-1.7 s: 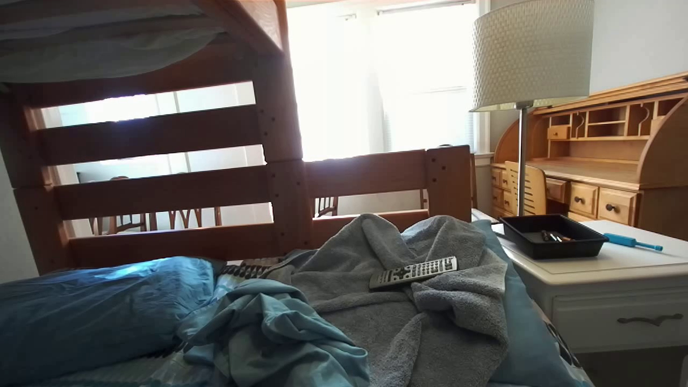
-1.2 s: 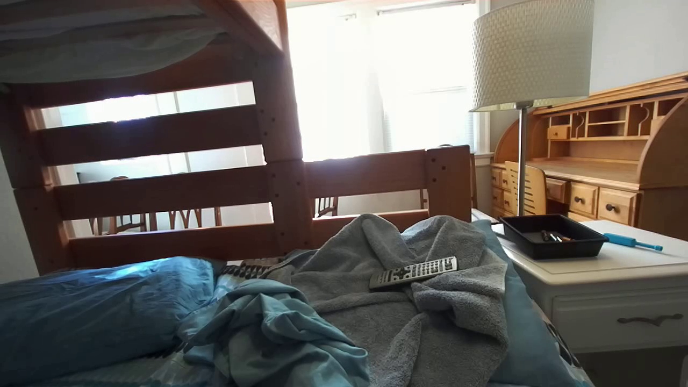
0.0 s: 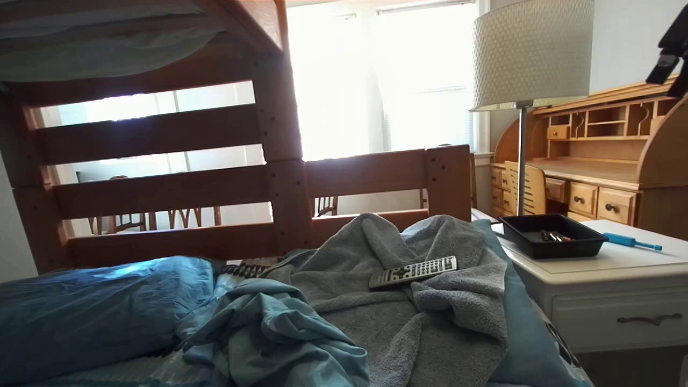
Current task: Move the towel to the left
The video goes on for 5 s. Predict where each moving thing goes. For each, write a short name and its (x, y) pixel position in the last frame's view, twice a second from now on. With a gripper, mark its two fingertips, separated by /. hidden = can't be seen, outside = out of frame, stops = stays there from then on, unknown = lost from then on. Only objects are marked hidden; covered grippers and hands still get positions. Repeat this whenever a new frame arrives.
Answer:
gripper: (673, 97)/(654, 85) (603, 108)/(582, 98) (591, 111)/(570, 102) (571, 122)/(551, 112) (510, 162)/(489, 154) (479, 200)/(459, 192) (459, 221)/(440, 216) (454, 221)/(441, 218) (448, 219)/(445, 218) (439, 211)/(439, 211) (405, 169)/(404, 169)

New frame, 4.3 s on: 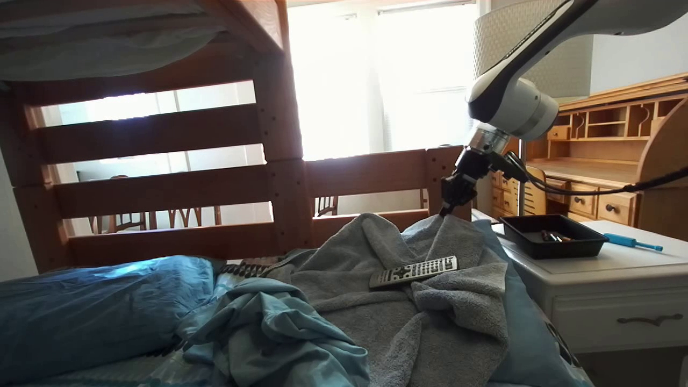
grey towel: (393, 299) (395, 289) (388, 282) (383, 281) (385, 292) (386, 304) stops
silver remote control: (413, 273) (407, 264) (411, 299) (415, 324) stops
gripper: (445, 218)/(444, 217) (419, 184)/(418, 184) (369, 147)/(369, 147) (325, 147)/(325, 146) (333, 151)/(332, 143) (407, 157)/(401, 144) (429, 184)/(425, 166) (431, 199)/(425, 184) (423, 200)/(414, 187) (414, 201)/(399, 188) (381, 234)/(357, 218)

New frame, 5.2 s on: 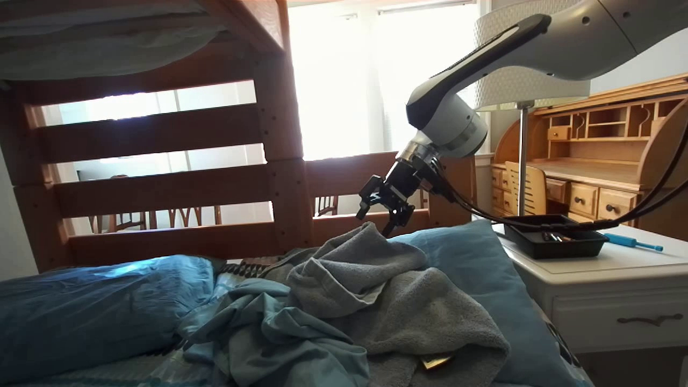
grey towel: (387, 307) (387, 307) (387, 307) (386, 304) (380, 300) (376, 305) (375, 316) (376, 325) stops
silver remote control: (415, 327) (415, 327) (415, 327) (415, 327) (416, 333) (419, 340) stops
gripper: (385, 238)/(361, 223) (386, 235)/(366, 224) (376, 239)/(369, 235) (364, 232)/(362, 231) (315, 222)/(313, 220) (279, 231)/(278, 229) (300, 244)/(294, 224) (326, 225)/(310, 201) (355, 242)/(332, 219) (381, 236)/(363, 205) (353, 239)/(326, 222)

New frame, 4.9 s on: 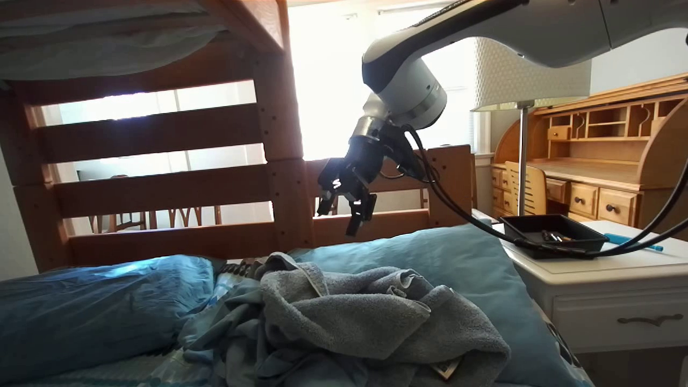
gripper: (351, 238)/(325, 218) (366, 235)/(339, 229) (365, 237)/(336, 233) (369, 209)/(333, 210) (369, 194)/(328, 195) (370, 196)/(330, 198) (390, 207)/(347, 218) (391, 234)/(343, 258) (412, 271)/(365, 295) (415, 296)/(383, 311) (385, 301)/(378, 304)

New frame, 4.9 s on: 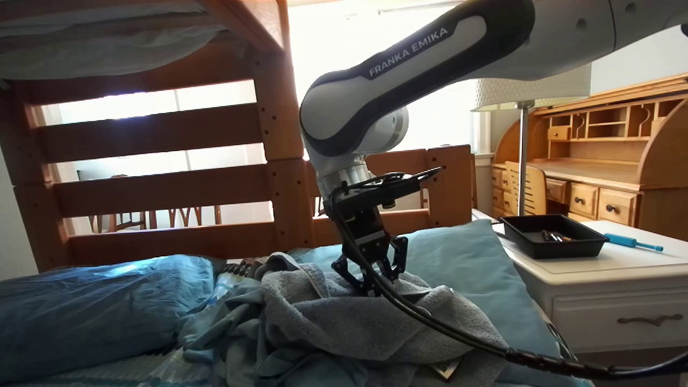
grey towel: (375, 325) (348, 325) (330, 328) (327, 333) (328, 334) (329, 334) (330, 339) (332, 338) (339, 333) (353, 322) (361, 307)
crumpled teal cloth: (274, 339) (272, 345) (270, 350) (269, 353) hidden hidden hidden hidden hidden (270, 340) (281, 333)
gripper: (398, 303)/(384, 309) (339, 280)/(334, 282) (285, 275)/(272, 281) (301, 253)/(261, 269) (334, 230)/(285, 243) (374, 267)/(326, 276) (380, 314)/(337, 320) (360, 320)/(344, 322) (355, 312)/(348, 312) (363, 269)/(357, 269) (376, 233)/(371, 234)

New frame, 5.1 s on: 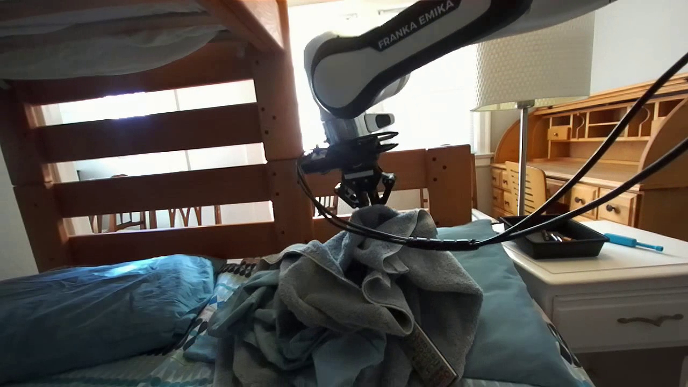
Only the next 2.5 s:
grey towel: (361, 303) (342, 281) (316, 307) (320, 325) stops
silver remote control: (419, 348) (409, 359) (409, 377) stops
crumpled teal cloth: (286, 330) (294, 326) (279, 338) stops
gripper: (379, 222)/(374, 223) (343, 175)/(338, 176) (294, 175)/(280, 175) (294, 188)/(251, 184) (315, 255)/(286, 254) (330, 310)/(330, 310)

